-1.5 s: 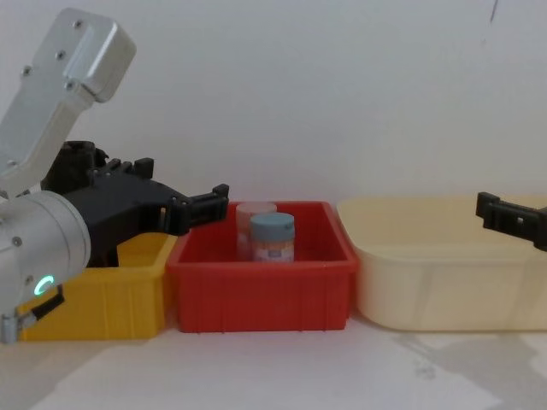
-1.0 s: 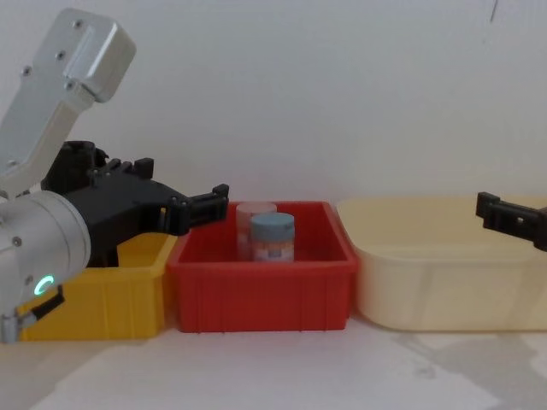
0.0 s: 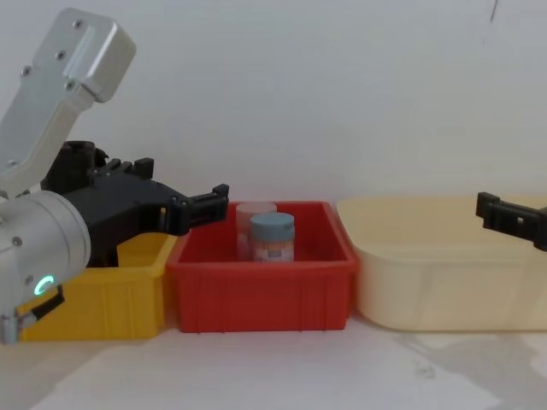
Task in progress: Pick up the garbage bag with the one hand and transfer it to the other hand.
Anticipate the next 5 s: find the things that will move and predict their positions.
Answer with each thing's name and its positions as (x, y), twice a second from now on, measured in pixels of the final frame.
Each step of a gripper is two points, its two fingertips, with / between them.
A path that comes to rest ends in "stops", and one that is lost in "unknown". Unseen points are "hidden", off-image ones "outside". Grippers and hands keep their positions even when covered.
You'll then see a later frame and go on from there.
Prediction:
left gripper: (224, 202)/(148, 172) (190, 181)/(111, 154) (156, 160)/(73, 136) (88, 176)/(31, 154) (34, 192)/(0, 171) (49, 193)/(4, 174) (83, 197)/(24, 180) (97, 202)/(34, 186) (97, 205)/(34, 189) stops
right gripper: (480, 208)/(545, 187) (429, 174)/(501, 159) (377, 140)/(456, 130) (317, 147)/(394, 136) (263, 162)/(339, 149) (232, 178)/(306, 164) (218, 195)/(288, 179) (206, 204)/(272, 187) (207, 203)/(269, 187) (217, 207)/(276, 190) (226, 217)/(281, 199)

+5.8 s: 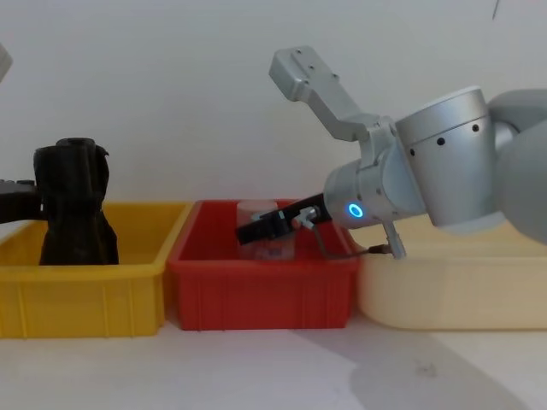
black garbage bag roll: (69, 226) (69, 226) (65, 226) (62, 226) (61, 226) (63, 214) (85, 161) (139, 92) (191, 83) (225, 93) (252, 100)
toothpick jar with blue lid: (273, 254) (273, 253) (273, 252) (273, 252) (273, 252) (273, 230) (280, 180) (309, 135) (370, 135) (421, 161) (435, 199)
left gripper: (97, 207)/(34, 190) (97, 207)/(34, 190) (92, 206)/(40, 192) (87, 205)/(47, 194) (83, 204)/(52, 195) (85, 189)/(56, 181) (106, 136)/(78, 128) (159, 68)/(133, 62) (210, 58)/(186, 55) (243, 70)/(220, 67) (270, 78)/(248, 74)
right gripper: (238, 236)/(289, 215) (243, 236)/(281, 219) (245, 235)/(276, 220) (245, 235)/(276, 220) (245, 235)/(276, 220) (246, 211)/(277, 198) (252, 161)/(284, 150) (282, 117)/(313, 107) (342, 119)/(373, 109) (393, 136)/(427, 126) (410, 149)/(453, 139)

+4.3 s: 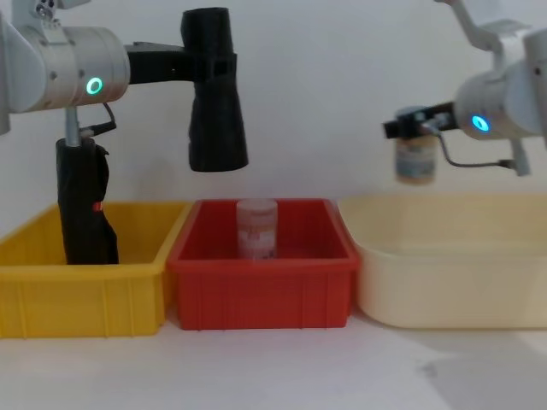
black garbage bag roll: (214, 91) (241, 97) (268, 104) (286, 110) stops
toothpick jar with blue lid: (415, 146) (430, 184) (444, 222) (452, 245) stops
left gripper: (232, 67)/(209, 64) (259, 75)/(237, 71) (286, 82)/(265, 78) (305, 87)/(283, 83) stops
right gripper: (385, 131)/(417, 120) (403, 144)/(442, 134) (421, 157)/(468, 147) (428, 164)/(481, 154) (406, 161)/(460, 152) (372, 158)/(428, 149) (344, 154)/(398, 146) (316, 151)/(369, 143) (292, 150)/(344, 141) (274, 151)/(327, 140) (262, 150)/(316, 142)

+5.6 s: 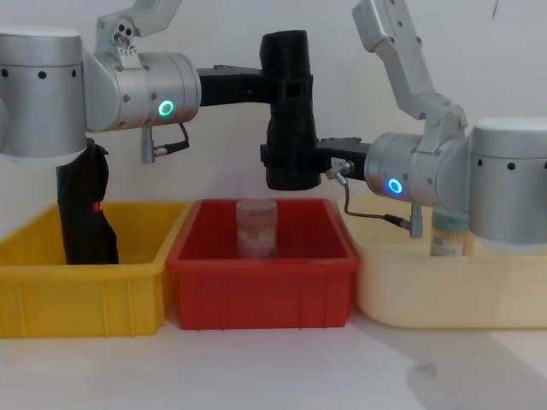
black garbage bag roll: (290, 111) (291, 112) (291, 113) (312, 99) (347, 75) (384, 59) (433, 69) (462, 105) (475, 137) (482, 138) (480, 144)
left gripper: (308, 88)/(285, 84) (308, 88)/(285, 84) (313, 87)/(279, 82) (318, 87)/(273, 80) (321, 87)/(270, 79) stops
right gripper: (263, 154)/(306, 147) (267, 155)/(299, 149) (268, 155)/(299, 150) (288, 142)/(320, 137) (323, 120)/(355, 115) (360, 105)/(393, 99) (407, 115)/(441, 108) (432, 133)/(466, 126) (438, 151)/(477, 141) (437, 156)/(485, 145) (438, 157)/(490, 145)

